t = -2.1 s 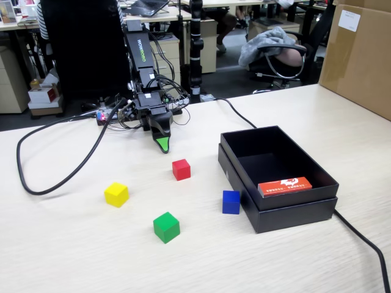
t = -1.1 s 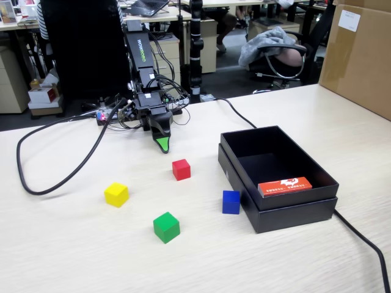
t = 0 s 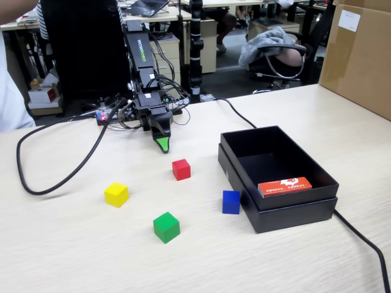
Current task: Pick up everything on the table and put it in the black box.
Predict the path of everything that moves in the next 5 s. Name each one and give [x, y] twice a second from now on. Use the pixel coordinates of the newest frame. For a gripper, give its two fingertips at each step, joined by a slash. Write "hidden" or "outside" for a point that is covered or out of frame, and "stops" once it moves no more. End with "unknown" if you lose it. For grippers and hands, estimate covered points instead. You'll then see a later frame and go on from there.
yellow cube: [117, 195] [117, 195] [117, 195] [117, 195] [117, 195] [117, 195] [130, 174] [169, 150] [236, 142] [261, 155] [260, 164]
robot gripper: [166, 153]/[167, 151] [158, 152]/[156, 151] [139, 138]/[129, 140] [124, 168]/[103, 180] [120, 185]/[96, 203] [121, 191]/[101, 209] [133, 174]/[120, 186] [169, 153]/[166, 160] [232, 145]/[244, 146] [254, 157]/[272, 159] [229, 151]/[245, 153]

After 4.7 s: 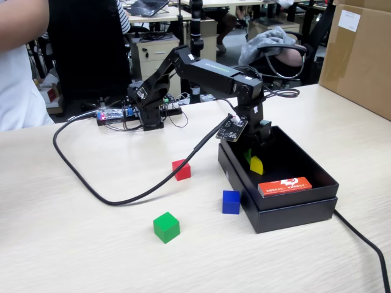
yellow cube: [260, 165] [260, 164] [260, 164] [260, 164] [260, 164] [260, 164] [260, 164] [260, 164] [261, 164] [267, 163] [274, 162]
red cube: [181, 170] [181, 170] [181, 170] [181, 170] [181, 170] [181, 170] [202, 145] [222, 120] [237, 130] [247, 157] [248, 163]
robot gripper: [252, 166]/[269, 170] [213, 140]/[229, 141] [179, 129]/[188, 128] [166, 140]/[168, 141] [172, 155]/[177, 160] [179, 171]/[189, 180] [198, 148]/[210, 154] [217, 126]/[232, 128] [232, 134]/[248, 137] [242, 157]/[258, 164] [225, 143]/[240, 144]

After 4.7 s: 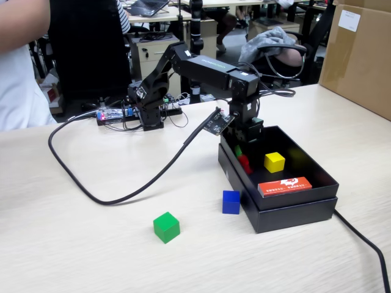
blue cube: [231, 202] [231, 202] [231, 202] [231, 202] [231, 202] [230, 198] [224, 165] [230, 124] [254, 145] [261, 148] [263, 149]
robot gripper: [242, 161]/[262, 167] [213, 131]/[225, 128] [179, 122]/[183, 121] [191, 144]/[195, 147] [215, 179]/[223, 189] [222, 191]/[230, 202] [220, 165]/[225, 175] [225, 127]/[234, 133] [248, 145]/[263, 153] [246, 136]/[269, 138] [195, 126]/[203, 128]

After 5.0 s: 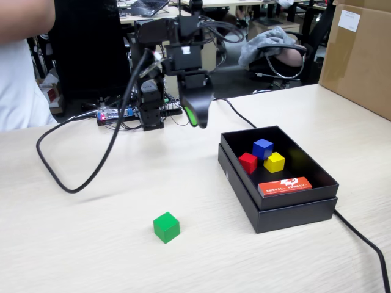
green cube: [166, 228] [166, 228] [166, 228] [166, 228] [165, 216] [176, 185] [220, 157] [248, 143] [251, 151] stops
robot gripper: [195, 126]/[203, 128] [170, 159]/[177, 164] [156, 192]/[164, 203] [159, 216]/[168, 232] [161, 215]/[162, 230] [170, 189]/[174, 198] [214, 160]/[224, 167] [241, 145]/[257, 152] [243, 150]/[265, 158] [201, 135]/[213, 135] [165, 126]/[168, 122]

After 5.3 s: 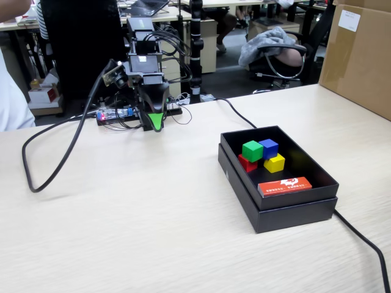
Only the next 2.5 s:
robot gripper: [158, 132]/[159, 129] [161, 144]/[162, 142] [163, 154]/[164, 152] stops

